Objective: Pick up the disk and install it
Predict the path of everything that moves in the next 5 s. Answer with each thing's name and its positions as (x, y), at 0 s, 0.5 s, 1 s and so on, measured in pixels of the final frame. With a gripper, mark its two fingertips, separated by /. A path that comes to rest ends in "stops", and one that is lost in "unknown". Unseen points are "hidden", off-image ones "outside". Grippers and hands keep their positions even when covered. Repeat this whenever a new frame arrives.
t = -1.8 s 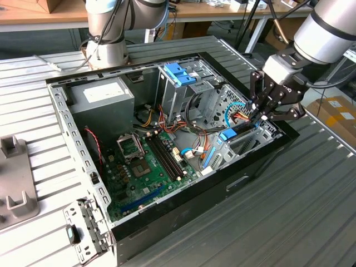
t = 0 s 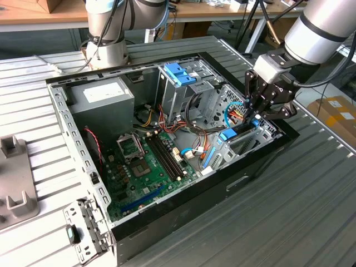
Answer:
gripper: (249, 116)/(251, 118) (249, 117)/(251, 119) (249, 117)/(252, 120) (249, 118)/(251, 121) (248, 119)/(250, 122) (248, 119)/(250, 122) (246, 117)/(252, 124) (247, 117)/(253, 124) (254, 113)/(254, 113) (257, 111)/(257, 111) (257, 111)/(257, 111)

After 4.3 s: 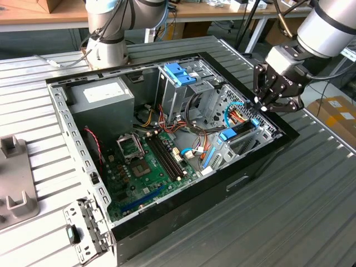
gripper: (257, 111)/(257, 111) (257, 111)/(257, 111) (257, 111)/(257, 111) (254, 108)/(260, 114) (254, 103)/(263, 114) (255, 101)/(264, 111) (255, 99)/(264, 109) (252, 98)/(262, 108) (250, 98)/(259, 108) (249, 96)/(258, 107) (246, 97)/(255, 108)

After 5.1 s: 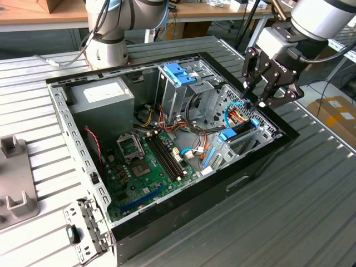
blue SATA cable plug: (248, 105) (248, 105) (247, 104) (246, 104) (245, 104) (245, 104) (244, 105) (244, 106) (243, 109) (243, 112) (244, 115)
gripper: (246, 97)/(255, 108) (245, 98)/(255, 109) (245, 98)/(254, 109) (245, 99)/(254, 109) (248, 103)/(250, 105) (248, 103)/(250, 105) (248, 103)/(250, 105) (247, 105)/(249, 107) (247, 108)/(249, 110) (247, 109)/(249, 111) (248, 112)/(250, 114)

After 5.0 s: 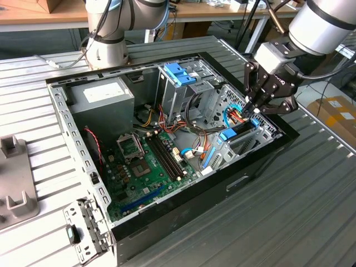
blue SATA cable plug: (244, 115) (244, 116) (244, 117) (244, 118) (243, 121) (242, 122) (240, 124) stops
gripper: (248, 112)/(250, 114) (248, 114)/(250, 116) (248, 114)/(250, 116) (248, 116)/(250, 118) (247, 117)/(249, 119) (246, 118)/(248, 120) stops

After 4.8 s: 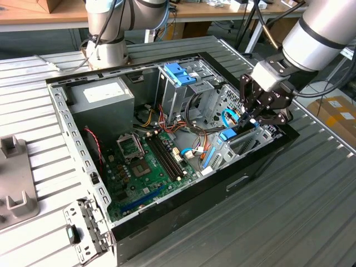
gripper: (245, 120)/(247, 122) (245, 120)/(247, 122) (244, 120)/(246, 122) (244, 121)/(246, 123) (243, 123)/(245, 125) (243, 123)/(245, 125) (243, 123)/(245, 125) (242, 123)/(245, 125) (241, 120)/(247, 127) (244, 115)/(250, 121) (244, 113)/(250, 120)

